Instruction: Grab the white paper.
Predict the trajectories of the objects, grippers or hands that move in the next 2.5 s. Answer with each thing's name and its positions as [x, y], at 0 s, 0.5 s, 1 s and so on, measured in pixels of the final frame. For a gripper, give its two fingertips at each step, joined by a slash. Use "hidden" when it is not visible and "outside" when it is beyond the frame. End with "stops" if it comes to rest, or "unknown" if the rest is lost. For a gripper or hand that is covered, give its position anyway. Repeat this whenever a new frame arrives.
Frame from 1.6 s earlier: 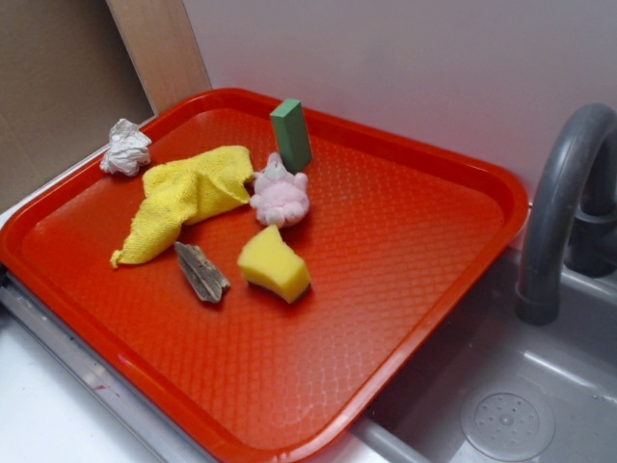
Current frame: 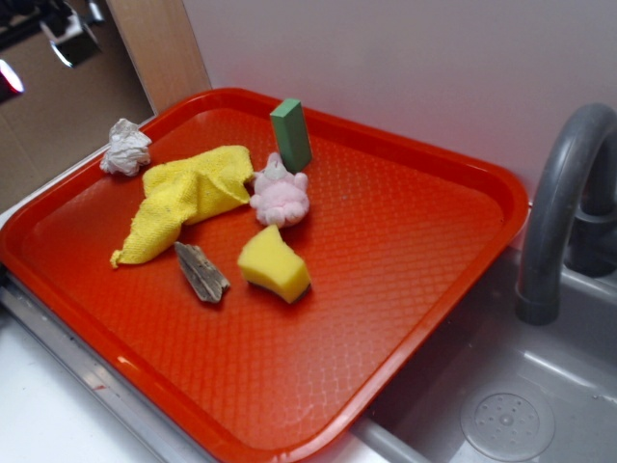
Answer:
crumpled white paper: [126, 149] [126, 149] [128, 150] [130, 149] [132, 129] [97, 80]
robot's right gripper: [5, 86]/[71, 55] [73, 125]/[131, 91] [90, 144]/[144, 113] [120, 170]/[162, 150] [125, 137]/[159, 127] [96, 74]/[127, 71]

